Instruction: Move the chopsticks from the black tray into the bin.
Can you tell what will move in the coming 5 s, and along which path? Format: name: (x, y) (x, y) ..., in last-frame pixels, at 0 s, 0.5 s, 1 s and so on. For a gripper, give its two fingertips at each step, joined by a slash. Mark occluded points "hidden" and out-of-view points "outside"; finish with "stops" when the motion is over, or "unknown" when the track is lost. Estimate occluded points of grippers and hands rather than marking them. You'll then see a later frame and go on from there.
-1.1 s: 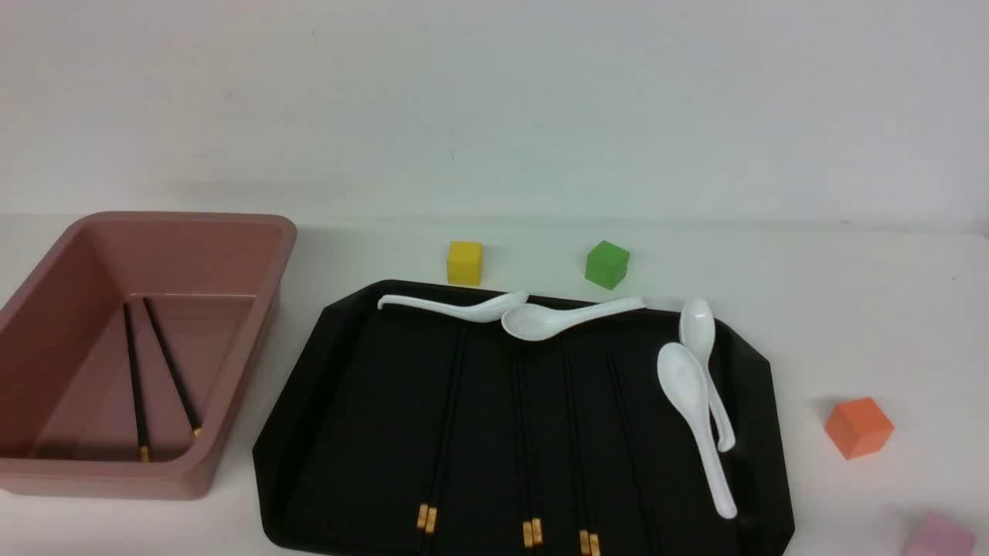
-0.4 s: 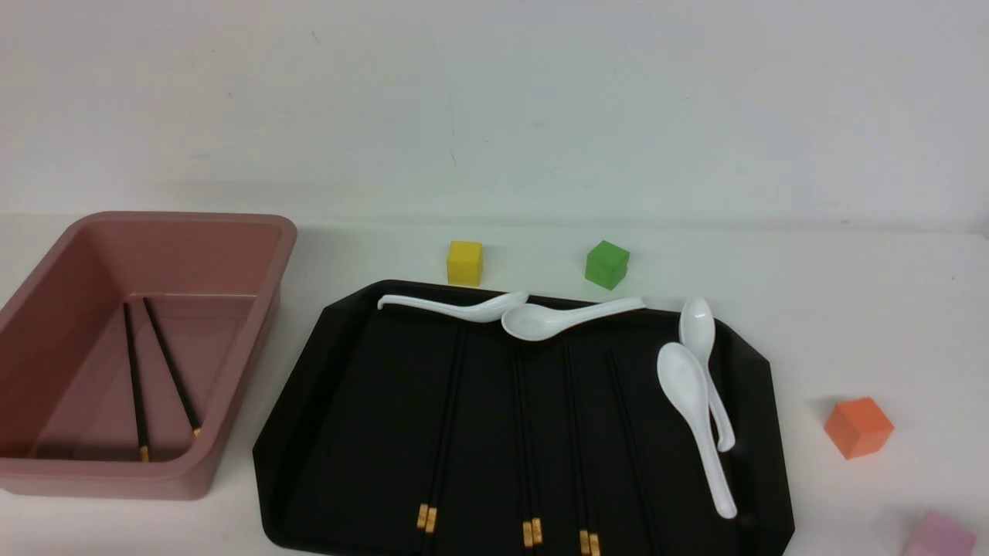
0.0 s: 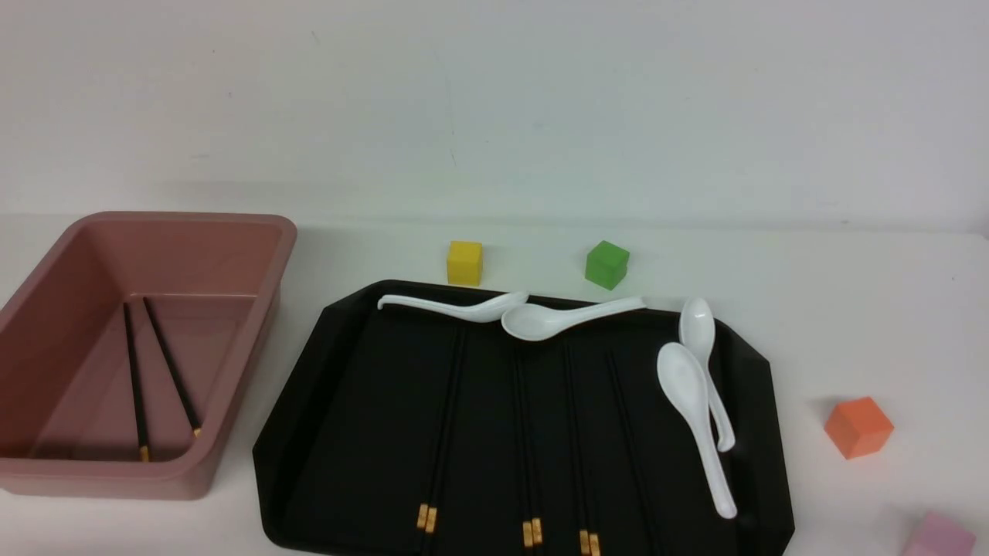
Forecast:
black chopstick with gold band: (440, 432) (440, 432) (440, 432) (440, 432) (440, 432) (440, 432) (440, 432) (440, 432) (441, 432) (405, 418) (290, 379)
black chopstick with gold band: (447, 436) (447, 436) (447, 436) (447, 436) (447, 436) (447, 436) (447, 436) (447, 436) (448, 435) (412, 421) (298, 382)
robot's left gripper: outside outside outside (18, 445)/(18, 445) (170, 531)/(170, 531) (297, 498)/(297, 498) (415, 490)/(425, 490) (413, 475)/(455, 478) (420, 483)/(455, 486) (433, 445)/(449, 446) (194, 282)/(213, 279)

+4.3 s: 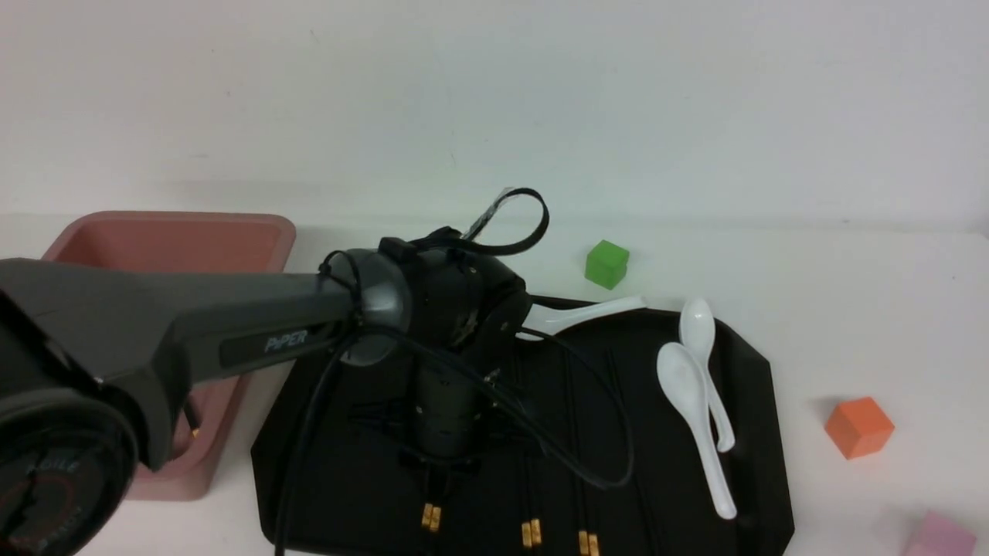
black chopstick with gold band: (443, 431) (329, 392) (214, 354) (145, 349) (144, 385) (138, 385) (132, 386) stops
black chopstick with gold band: (450, 434) (336, 395) (223, 356) (160, 346) (172, 375) stops
robot's left gripper: (432, 477)/(447, 479) (325, 294)/(343, 291) (126, 312)/(144, 308) (147, 367)/(164, 362) (148, 356)/(185, 347) (128, 243)/(128, 243) outside (3, 492)/(3, 492) outside outside outside

